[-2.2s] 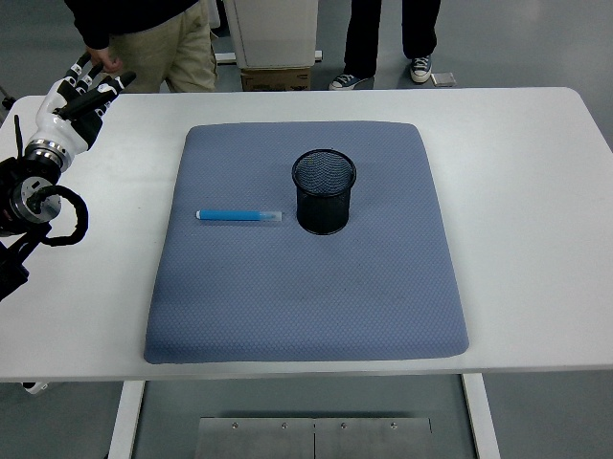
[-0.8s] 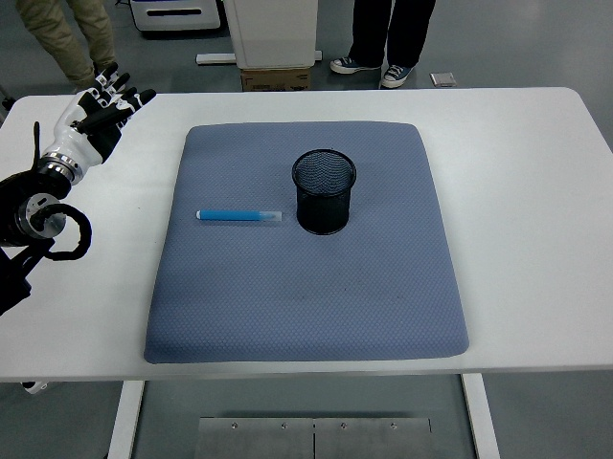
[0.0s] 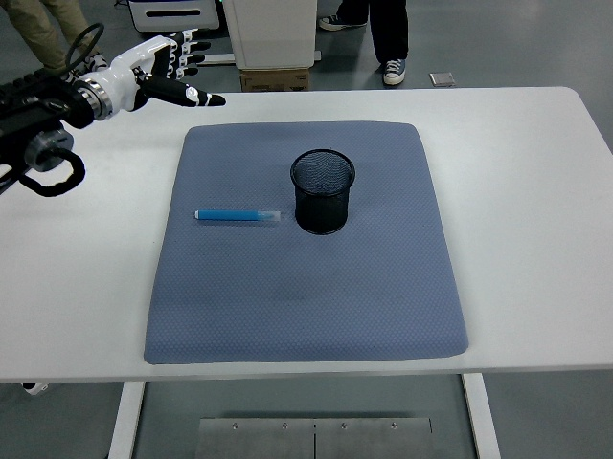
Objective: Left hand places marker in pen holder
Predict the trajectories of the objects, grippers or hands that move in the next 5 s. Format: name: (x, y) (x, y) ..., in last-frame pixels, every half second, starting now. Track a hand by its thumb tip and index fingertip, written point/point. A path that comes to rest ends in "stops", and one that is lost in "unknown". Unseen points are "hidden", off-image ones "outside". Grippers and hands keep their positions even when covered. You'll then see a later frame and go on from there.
blue marker: (239, 216) (239, 216) (239, 216) (239, 216) (239, 216) (239, 216) (239, 217) (239, 220) (238, 223) (235, 228) (233, 232)
black and white robot hand: (225, 101)/(210, 32) (227, 195)/(249, 125) (239, 215)/(276, 149) (239, 220)/(281, 157) (220, 233)/(265, 175) (216, 243)/(265, 188) (219, 244)/(268, 198) (221, 242)/(259, 214) (231, 237)/(259, 220) (238, 229)/(256, 226) (235, 235)/(258, 225)

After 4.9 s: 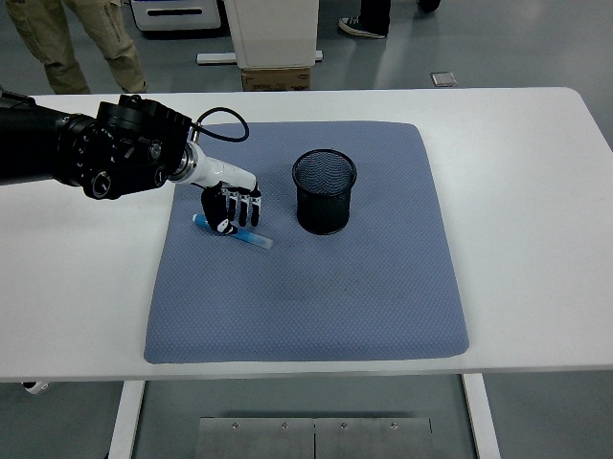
black and white robot hand: (237, 230)/(255, 226) (228, 250)/(268, 223) (234, 236)/(255, 232) (240, 231)/(258, 230) (245, 228)/(261, 230) (243, 224)/(257, 230) (239, 224)/(254, 230) (235, 231)/(250, 233) (231, 239)/(250, 238) (229, 241)/(253, 236) (229, 241)/(258, 234)

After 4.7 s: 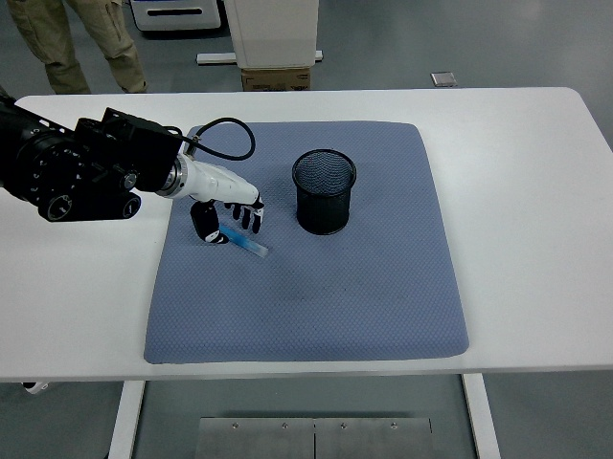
blue marker: (231, 234) (231, 234) (229, 235) (227, 235) (227, 236) (226, 237) (224, 238) (222, 236) (224, 218) (231, 185) (266, 156)
black and white robot hand: (227, 240)/(256, 232) (230, 242)/(259, 234) (231, 243)/(252, 241) (232, 243)/(249, 245) (231, 245)/(247, 247) (228, 246)/(244, 248) (227, 247)/(242, 249) (225, 245)/(240, 246) (228, 227)/(243, 227) (235, 194)/(252, 192) (270, 163)/(286, 157)

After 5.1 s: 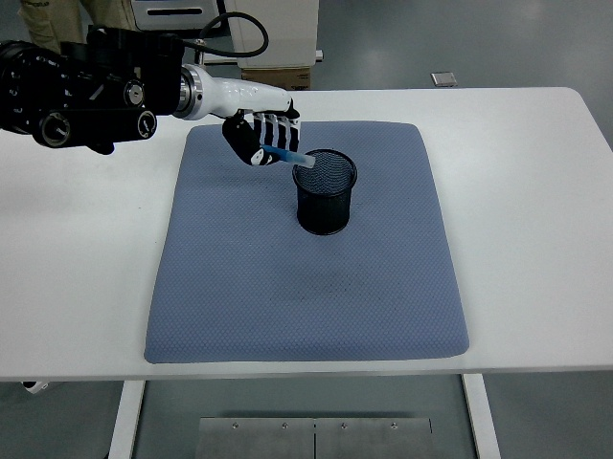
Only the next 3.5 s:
blue marker: (273, 151) (326, 147) (345, 143) (345, 150) (329, 178) (322, 194) stops
black and white robot hand: (277, 158)/(293, 151) (327, 150)/(345, 139) (344, 146)/(362, 130) (344, 153)/(361, 137) (344, 156)/(368, 118) (332, 120)/(357, 63) (281, 75)/(280, 8) (218, 36)/(173, 0)

